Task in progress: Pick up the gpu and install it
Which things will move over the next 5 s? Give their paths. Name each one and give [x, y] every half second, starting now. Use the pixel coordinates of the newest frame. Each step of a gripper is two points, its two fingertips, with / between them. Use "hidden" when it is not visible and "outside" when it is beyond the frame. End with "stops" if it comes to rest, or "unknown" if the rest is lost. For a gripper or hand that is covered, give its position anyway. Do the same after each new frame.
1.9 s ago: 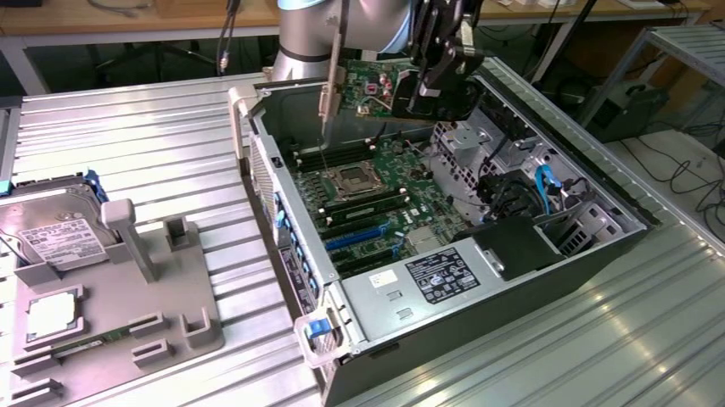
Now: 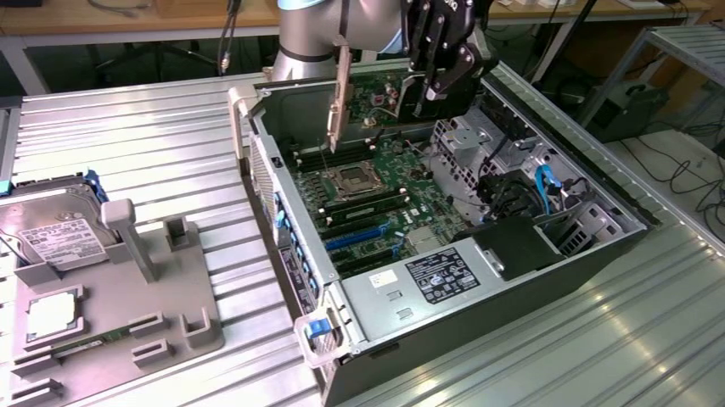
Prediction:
green graphics card with black fan: [401, 97] [401, 99] [401, 101] [400, 105] [398, 109] [396, 114] [394, 119] [394, 121] [393, 124] stops
gripper: [415, 103]/[423, 113] [415, 104]/[424, 114] [415, 106]/[423, 116] [415, 109]/[423, 119] [412, 112]/[420, 122] [409, 115]/[418, 125] [408, 120]/[416, 130] [407, 123]/[415, 133] [406, 125]/[414, 135] stops

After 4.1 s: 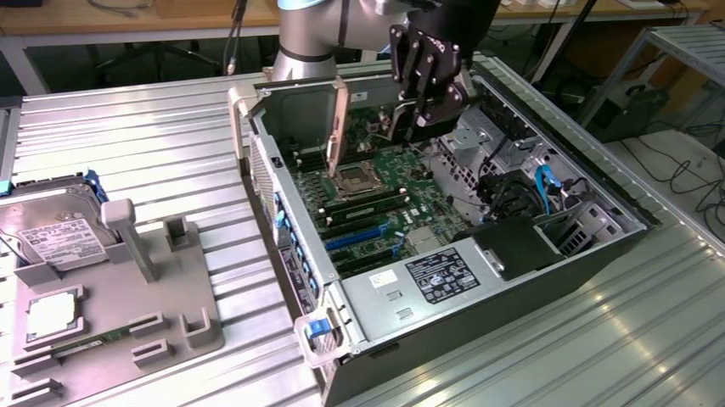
green graphics card with black fan: [393, 124] [392, 126] [392, 129] [391, 131] [391, 133] [390, 135] [389, 138] [389, 140] [388, 142] stops
gripper: [406, 125]/[414, 136] [405, 128]/[413, 138] [405, 129]/[413, 140] [404, 131]/[412, 141] [404, 133]/[411, 143] [403, 135]/[411, 145] [403, 137]/[410, 147] [402, 139]/[410, 149] [401, 140]/[409, 150] stops

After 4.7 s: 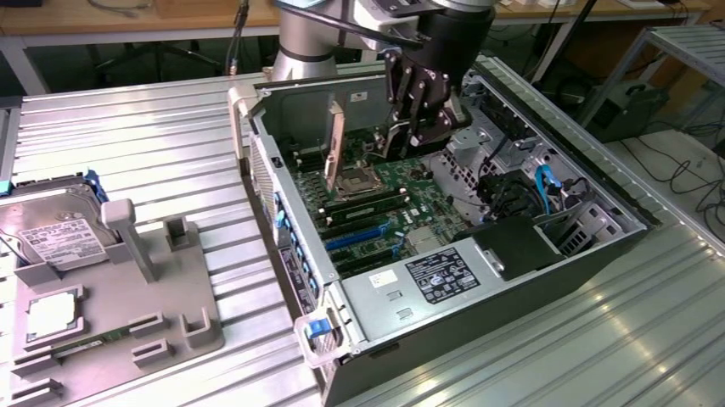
green graphics card with black fan: [387, 145] [387, 146] [386, 148] [385, 150] [385, 151] [385, 153] [385, 154] [384, 155] stops
gripper: [401, 143]/[408, 153] [400, 145]/[407, 155] [399, 147]/[407, 157] [399, 149]/[406, 159] [399, 150]/[406, 160] [398, 151]/[405, 161] [398, 152]/[405, 162] stops

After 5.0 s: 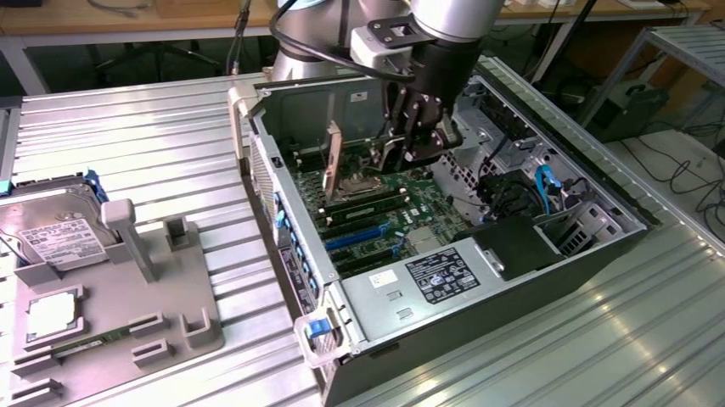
green graphics card with black fan: [383, 161] [382, 163] [381, 168] [379, 172] [379, 175] [378, 177] [378, 177] [378, 178] [378, 180] [378, 185] [377, 190]
gripper: [396, 157]/[403, 167] [395, 159]/[402, 169] [394, 164]/[401, 174] [392, 170]/[399, 180] [392, 172]/[398, 182] [392, 172]/[398, 182] [392, 172]/[398, 182] [392, 172]/[398, 182] [391, 173]/[398, 184] [390, 177]/[397, 187] [389, 182]/[395, 192]

